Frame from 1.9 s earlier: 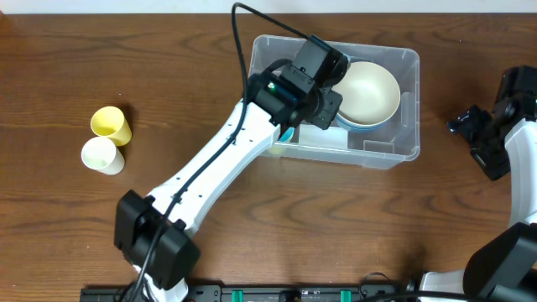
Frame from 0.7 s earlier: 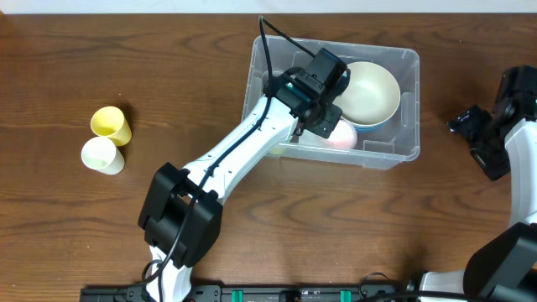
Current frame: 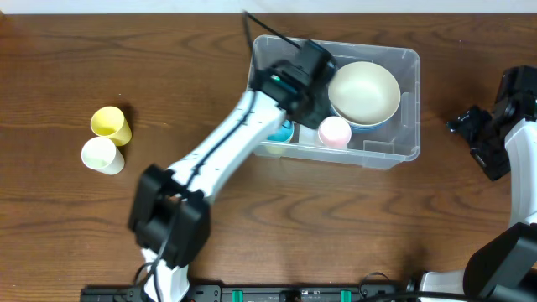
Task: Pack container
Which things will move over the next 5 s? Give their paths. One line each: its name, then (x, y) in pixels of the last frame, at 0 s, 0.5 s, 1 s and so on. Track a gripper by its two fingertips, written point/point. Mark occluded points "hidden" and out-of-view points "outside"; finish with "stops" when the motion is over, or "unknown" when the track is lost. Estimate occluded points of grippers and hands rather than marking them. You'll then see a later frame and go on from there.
white cup: (102, 156) (102, 156) (102, 156) (102, 156) (103, 156) (105, 165) (76, 150) (149, 93) (276, 97) (312, 109) (319, 117)
robot's left gripper: (303, 105)/(317, 112) (121, 95)/(169, 82) (59, 186)/(83, 147) (82, 200)/(98, 162) (90, 202)/(106, 165) (100, 185)/(101, 184) (72, 170)/(73, 169) (129, 92)/(130, 91) (278, 93)/(279, 93) (303, 107)/(304, 107) (307, 115)/(308, 115)

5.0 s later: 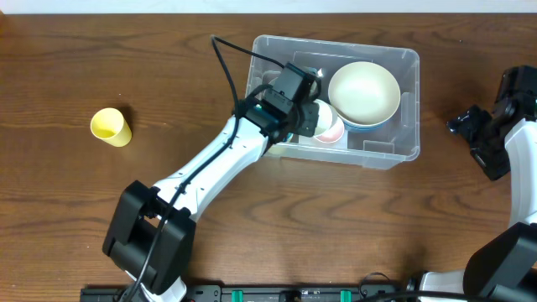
white cup: (319, 117) (325, 124) stops
yellow cup: (111, 127) (111, 127) (111, 127) (111, 127) (111, 127) (110, 125) (108, 123) (107, 120) (172, 78) (227, 80) (275, 96)
robot's left gripper: (307, 115)/(308, 115) (313, 119)/(314, 119) (298, 112)/(322, 120) (178, 63)/(227, 57) (78, 131)/(109, 99) (78, 154)/(100, 121) (97, 162)/(118, 132) (106, 145)/(106, 144) (145, 65)/(146, 65) (294, 91)/(295, 91) (313, 101)/(314, 101)

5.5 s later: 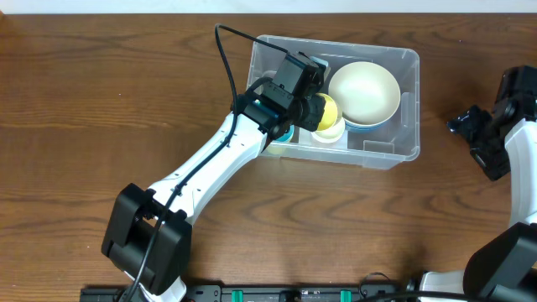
yellow cup: (323, 112) (329, 120) stops
robot's left gripper: (313, 103)/(317, 105) (311, 102)/(318, 105) (272, 89)/(297, 96) (146, 109)/(181, 106) (124, 183)/(176, 175) (125, 187)/(178, 180) (129, 168)/(179, 165) (125, 165)/(176, 165) (136, 161)/(183, 161) (142, 171)/(186, 169) (144, 171)/(187, 170)

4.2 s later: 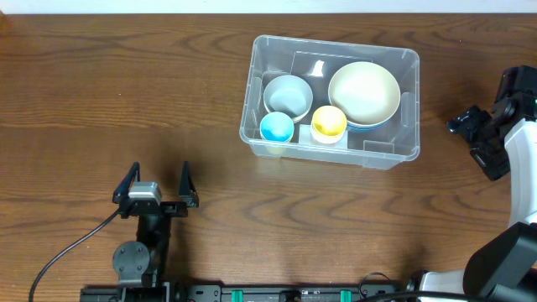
robot's right gripper: (457, 133)/(486, 168) (457, 133)/(486, 168) (457, 133)/(486, 168) (457, 133)/(486, 168) (456, 129)/(486, 164) (433, 158)/(469, 190) (424, 157)/(461, 175) (406, 160)/(449, 165) (399, 160)/(443, 162) (393, 166)/(436, 169) (393, 166)/(436, 169)

